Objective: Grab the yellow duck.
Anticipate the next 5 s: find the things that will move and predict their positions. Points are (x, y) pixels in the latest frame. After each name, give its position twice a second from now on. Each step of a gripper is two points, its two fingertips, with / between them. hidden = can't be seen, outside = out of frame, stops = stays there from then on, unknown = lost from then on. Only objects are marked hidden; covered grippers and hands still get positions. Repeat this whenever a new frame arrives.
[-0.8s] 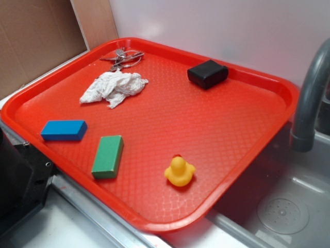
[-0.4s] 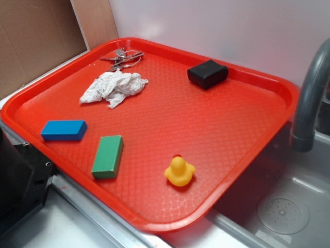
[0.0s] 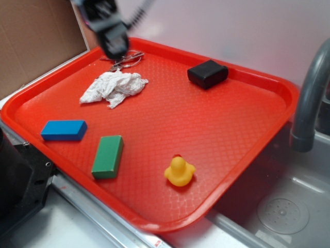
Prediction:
yellow rubber duck: (179, 171) (179, 171) (179, 171) hidden hidden hidden (168, 161) (175, 165) (174, 163) hidden (135, 123)
black robot gripper: (118, 57)/(113, 34) (141, 90)/(145, 58) (164, 122)/(177, 81) (179, 150)/(196, 106) (188, 174)/(206, 132) (187, 192)/(207, 153) (154, 178)/(171, 139) (149, 175)/(164, 130) (161, 189)/(174, 146) (167, 181)/(178, 148) (138, 145)/(145, 115)

